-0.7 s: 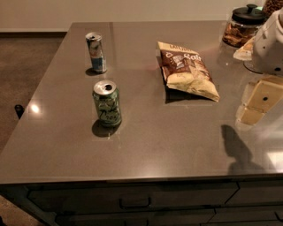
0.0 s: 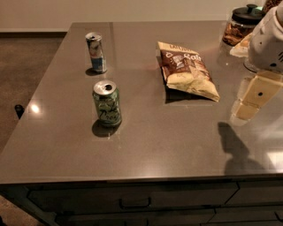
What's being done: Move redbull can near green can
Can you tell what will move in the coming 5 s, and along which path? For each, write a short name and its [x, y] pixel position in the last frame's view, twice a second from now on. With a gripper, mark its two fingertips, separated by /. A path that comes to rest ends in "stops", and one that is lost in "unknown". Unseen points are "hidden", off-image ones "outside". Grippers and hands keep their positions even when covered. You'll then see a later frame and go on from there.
blue and silver Red Bull can: [96, 53] [96, 53] [96, 53] [96, 53] [96, 53] [96, 53] [96, 53] [96, 52] [99, 46] [101, 40] [99, 40]
robot gripper: [237, 122]/[231, 52] [210, 101]/[211, 42] [174, 75]/[183, 30] [144, 60]/[162, 21] [118, 55]/[142, 21] [98, 55]/[123, 24] [83, 54]/[109, 24] [85, 51]/[107, 27] [96, 53]/[109, 38] [98, 58]/[106, 46] [97, 58]/[104, 47]

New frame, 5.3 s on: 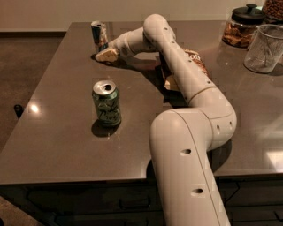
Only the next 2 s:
robot gripper: [96, 58]/[105, 46] [95, 61]/[112, 41] [95, 63]/[114, 39] [93, 47]/[113, 20] [93, 19]/[112, 0]

